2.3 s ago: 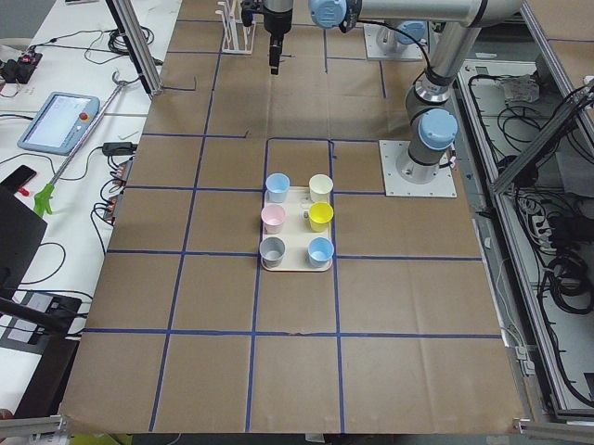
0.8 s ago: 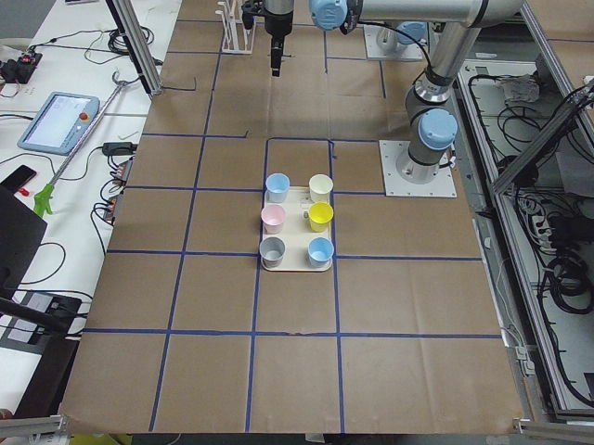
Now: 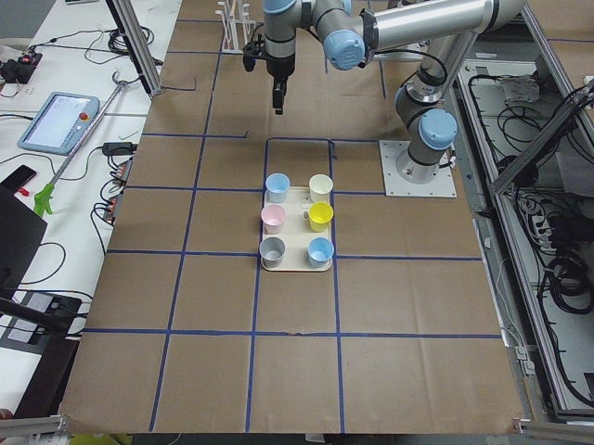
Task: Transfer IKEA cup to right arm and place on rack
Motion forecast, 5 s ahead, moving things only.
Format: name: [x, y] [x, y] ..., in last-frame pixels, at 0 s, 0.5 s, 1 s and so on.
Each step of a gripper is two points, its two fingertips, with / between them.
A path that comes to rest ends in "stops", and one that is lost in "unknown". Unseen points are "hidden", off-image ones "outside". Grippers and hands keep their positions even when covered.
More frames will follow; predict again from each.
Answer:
light blue cup: [278, 187] [278, 187] [278, 187] [278, 187] [278, 188] [277, 188] [274, 189] [259, 165] [241, 134] [223, 103] [221, 79]
robot's left gripper: [279, 120]/[283, 99] [276, 151]/[279, 130] [271, 170]/[272, 149] [276, 183]/[278, 162] [279, 186]/[281, 166] [278, 183]/[279, 172] [277, 178]/[277, 178] [268, 165]/[268, 164] [255, 140]/[255, 140] [230, 105]/[230, 104] [219, 62]/[220, 61]
robot's right gripper: [277, 1]/outside [277, 1]/outside [277, 2]/outside [275, 6]/outside [271, 7]/outside [265, 6]/outside [249, 6]/outside [241, 10]/[254, 8] [244, 10]/[252, 19] [256, 15]/[263, 29] [257, 13]/[266, 31]

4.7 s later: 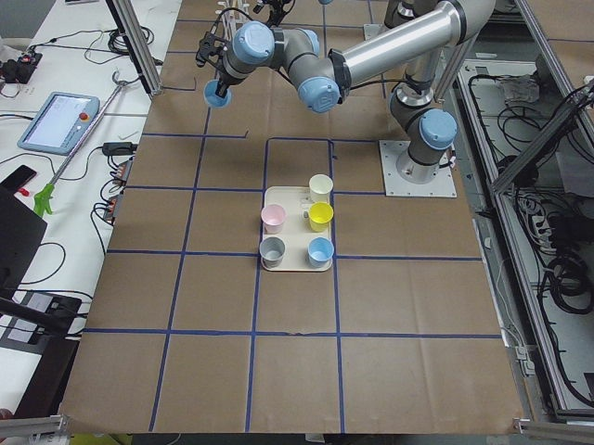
light blue cup: [217, 94] [223, 73] [229, 52] [238, 46] [246, 41] [255, 36] stops
robot's left gripper: [223, 89]/[223, 88] [222, 54]/[222, 53] [243, 46]/[244, 46] [263, 37]/[264, 37] [268, 33]/[268, 33] stops
robot's right gripper: [257, 14]/[265, 30] [257, 14]/[267, 32] [256, 12]/[266, 31] [253, 11]/[266, 31] [249, 11]/[262, 33] [249, 15]/[262, 36] [251, 16]/[264, 39] [250, 17]/[263, 39] [246, 23]/[260, 45] stops

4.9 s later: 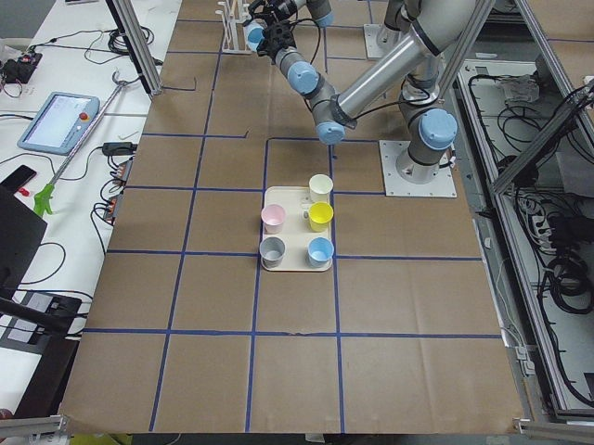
light blue cup: [255, 35] [255, 35] [254, 35] [247, 29] [237, 19] [227, 5] [218, 0] [213, 2] [215, 9] [218, 17] [219, 21]
robot's left gripper: [267, 34]/[268, 33] [266, 34]/[267, 33] [258, 38]/[274, 30] [247, 50]/[270, 37] [234, 64]/[255, 50] [216, 102]/[229, 83] [224, 119]/[231, 99] [253, 99]/[255, 78] [279, 81]/[280, 61] stops
robot's right gripper: [245, 26]/[257, 46] [246, 29]/[256, 45] [246, 29]/[255, 45] [239, 24]/[248, 39] [226, 4]/[231, 15] outside outside outside outside [213, 8]/outside [215, 10]/outside

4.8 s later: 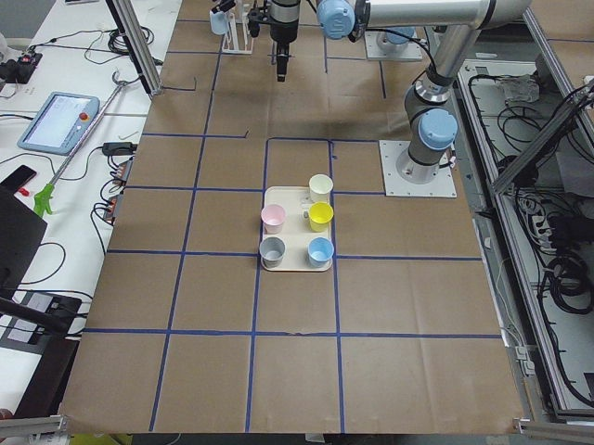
robot's left gripper: [281, 81]/[282, 62] [280, 82]/[281, 63] [280, 81]/[282, 62] [279, 83]/[281, 64] [278, 83]/[280, 64] [281, 103]/[285, 84] [295, 141]/[298, 119] [308, 171]/[309, 150] [318, 179]/[319, 158] [327, 185]/[327, 165] [329, 188]/[328, 172]
robot's right gripper: [214, 10]/outside [214, 7]/outside outside outside outside outside outside outside/[254, 2] stops

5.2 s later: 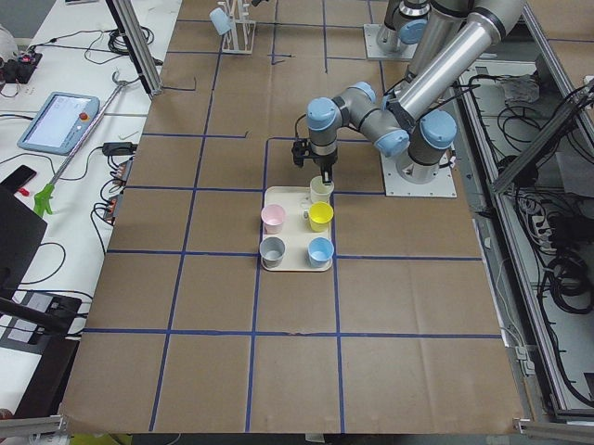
cream cup: [321, 190] [308, 183] [282, 159] [247, 123] [213, 87] [203, 56] [214, 40] [234, 32] [241, 30] stops
robot's left gripper: [328, 185]/[327, 177] [319, 178]/[319, 177] [296, 152]/[296, 152] [273, 126]/[273, 126] [225, 86]/[225, 85] [215, 44]/[216, 43] [238, 38]/[239, 38] [252, 33]/[253, 32] [256, 30]/[257, 30] stops
robot's right gripper: outside/[254, 4] outside/[261, 14] outside/[264, 16] outside/[263, 16] outside/[260, 10] outside/[258, 6] outside/[259, 10] outside/[262, 13] outside/[265, 19] [251, 6]/[263, 26] [243, 11]/[255, 30]

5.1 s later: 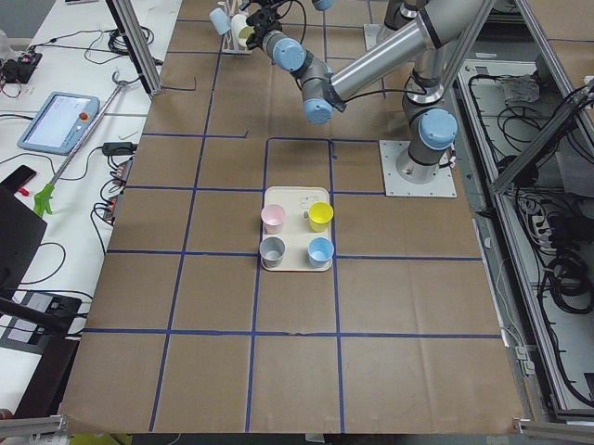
robot's left gripper: [257, 30]/[257, 30] [257, 30]/[257, 30] [256, 30]/[257, 29] [256, 29]/[257, 29] [248, 35]/[260, 27] [243, 44]/[263, 29] [240, 69]/[257, 49] [226, 87]/[237, 64] [234, 83]/[240, 62] [259, 78]/[263, 58] [271, 80]/[274, 61]
robot's right gripper: [242, 11]/[254, 31] [236, 17]/[248, 36] [235, 19]/[247, 37] [236, 24]/[245, 37] [236, 23]/[245, 37] [235, 23]/[244, 36] [224, 10]/[232, 22] outside outside outside outside

